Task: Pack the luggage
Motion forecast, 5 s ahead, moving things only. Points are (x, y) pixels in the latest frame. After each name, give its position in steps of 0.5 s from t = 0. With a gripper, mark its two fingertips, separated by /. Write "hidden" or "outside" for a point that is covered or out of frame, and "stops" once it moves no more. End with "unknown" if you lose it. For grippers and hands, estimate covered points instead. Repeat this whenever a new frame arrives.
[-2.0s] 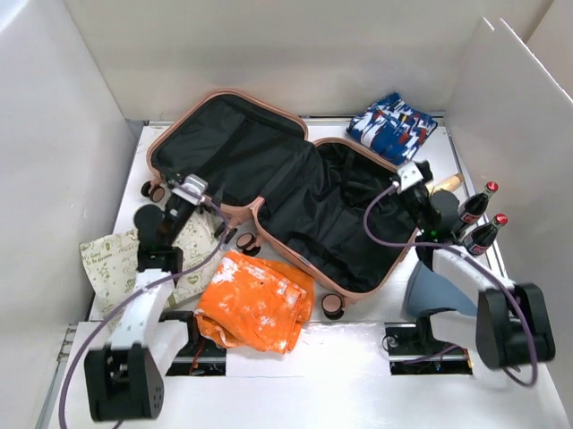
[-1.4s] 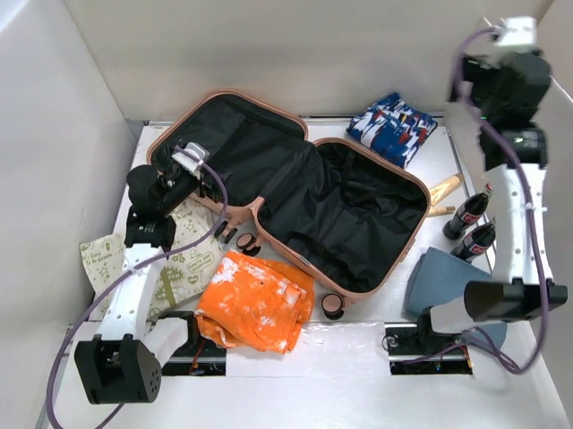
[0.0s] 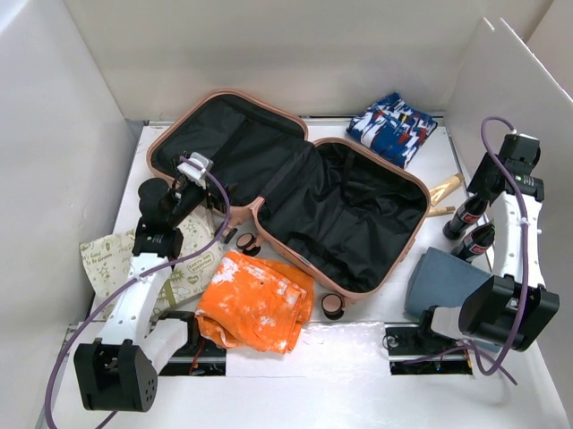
cola bottle with red cap: (468, 213) (469, 211) (477, 197) (400, 160) (335, 178) (301, 195) (310, 191) stops
cola bottle with red cap: (478, 240) (478, 240) (478, 240) (478, 240) (478, 240) (478, 240) (478, 240) (478, 240) (478, 240) (477, 234) (474, 220)
left gripper: (177, 161)/(228, 194) (177, 161)/(228, 194) (177, 159)/(227, 194) (177, 159)/(227, 194) (174, 161)/(226, 192) (173, 162)/(226, 190) (173, 162)/(226, 190) (173, 160)/(226, 189) (177, 154)/(228, 187) (181, 151)/(231, 187) (185, 150)/(236, 186)
right gripper: (468, 189)/(495, 193) (472, 189)/(487, 190) (474, 175)/(488, 177) (396, 141)/(410, 144) (340, 154)/(352, 159) (321, 163)/(331, 171) (328, 158)/(342, 167) (326, 136)/(347, 138) (451, 166)/(475, 180) (470, 202)/(494, 217) (466, 195)/(486, 206)

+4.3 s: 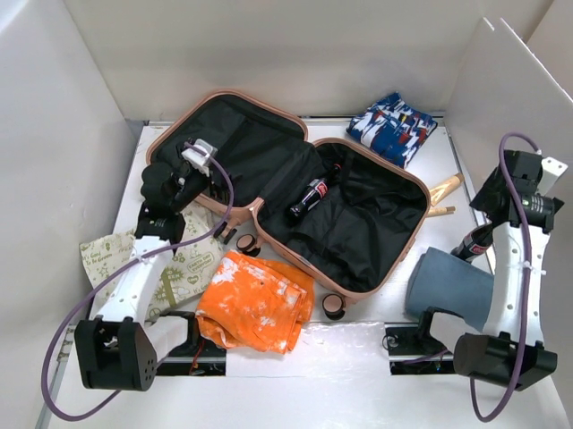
cola bottle with red cap: (478, 240) (475, 226) (472, 211) (469, 197) (361, 182) (325, 193) (325, 197) (319, 206) (317, 211) (318, 211) (328, 224)
left gripper: (179, 151)/(229, 187) (184, 150)/(234, 186) (188, 150)/(239, 186) (192, 149)/(243, 185) (188, 156)/(241, 189) (186, 161)/(240, 191) (186, 162)/(240, 192) (187, 163)/(241, 193) (188, 164)/(241, 194) (188, 164)/(241, 193) (181, 166)/(236, 188)
right gripper: (472, 206)/(498, 222) (468, 198)/(490, 211) (464, 191)/(482, 200) (459, 184)/(474, 189) (366, 159)/(378, 164) (346, 166)/(355, 172) (353, 167)/(362, 174) (348, 172)/(362, 180) (350, 167)/(368, 172) (399, 151)/(424, 160) (429, 161)/(457, 176)

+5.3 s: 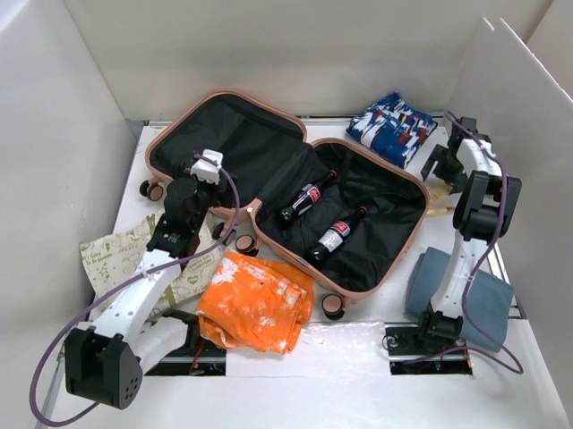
wide gold cosmetic tube: (444, 189) (443, 189) (434, 169) (357, 150) (321, 204) (307, 215) stops
slim gold cosmetic tube: (438, 212) (438, 212) (438, 212) (438, 212) hidden hidden (438, 212) (438, 212) (433, 205) (418, 184) (400, 158)
left gripper: (176, 168)/(232, 183) (168, 171)/(225, 181) (168, 171)/(225, 181) (168, 169)/(226, 181) (187, 179)/(242, 197) (192, 182)/(246, 202) (192, 181)/(247, 200) (185, 180)/(241, 198) (175, 178)/(230, 192) stops
right gripper: (424, 176)/(450, 192) (440, 180)/(449, 187) (430, 158)/(441, 165) (357, 141)/(368, 149) (322, 191)/(332, 198) (315, 191)/(331, 201) (420, 147)/(446, 167) (428, 190)/(448, 217) (430, 190)/(441, 205) (414, 169)/(425, 180) (396, 146)/(407, 154)

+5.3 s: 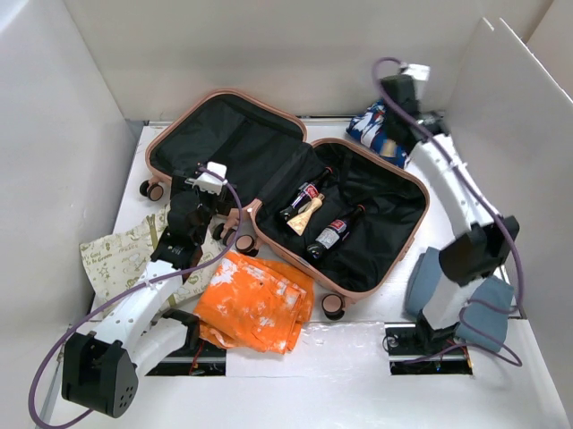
slim gold cosmetic tube: (390, 143) (328, 209) (318, 218) (323, 229) stops
folded blue-gray cloth: (459, 298) (459, 298) (459, 298) (459, 298) (459, 298) (459, 298) (458, 298) (452, 270) (447, 250) stops
left gripper: (176, 177)/(231, 191) (193, 182)/(247, 204) (197, 187)/(250, 211) (197, 187)/(250, 211) (198, 188)/(250, 211) (197, 193)/(249, 216) (197, 193)/(249, 216) (193, 187)/(246, 207) (190, 182)/(244, 201) (191, 182)/(245, 203) (193, 182)/(245, 205)
right gripper: (385, 133)/(397, 139) (330, 191)/(339, 195) (321, 203)/(330, 208) (310, 172)/(335, 179) (424, 207)/(458, 226) (427, 240)/(456, 267) (429, 248)/(446, 267) (429, 212)/(448, 235) (431, 192)/(455, 217) (442, 219)/(464, 239) (452, 245)/(473, 262)

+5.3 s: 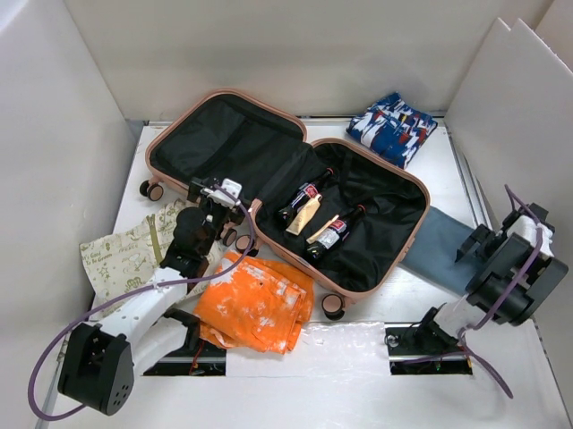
folded blue-gray cloth: (447, 250) (447, 250) (447, 249) (447, 248) (472, 232) (458, 190) (394, 125) (305, 168) (329, 198) (331, 193) (333, 189)
right gripper: (457, 258)/(477, 273) (460, 260)/(477, 272) (460, 261)/(474, 271) (460, 262)/(472, 269) (490, 234)/(500, 241) (469, 189)/(479, 196) (405, 128)/(415, 135) (321, 164)/(329, 167) (351, 195)/(359, 194) (345, 168)/(358, 180) (336, 149)/(352, 170)

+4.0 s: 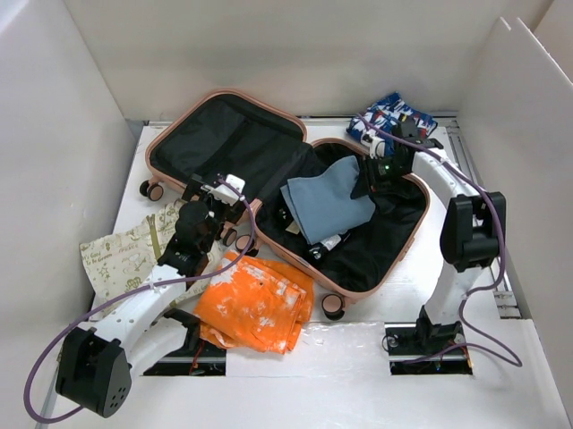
left gripper: (190, 180)/(244, 202) (190, 180)/(244, 202) (191, 179)/(244, 202) (189, 178)/(243, 198) (179, 172)/(231, 186) (143, 174)/(194, 177) (125, 186)/(176, 184) (120, 187)/(172, 185) stops
right gripper: (351, 196)/(359, 195) (346, 169)/(358, 181) (337, 149)/(353, 170) (319, 156)/(331, 172) (314, 169)/(328, 177) (318, 218)/(340, 213) (306, 291)/(331, 291) (294, 323)/(321, 325) (283, 321)/(309, 325) (297, 326)/(320, 331) (281, 319)/(304, 327)

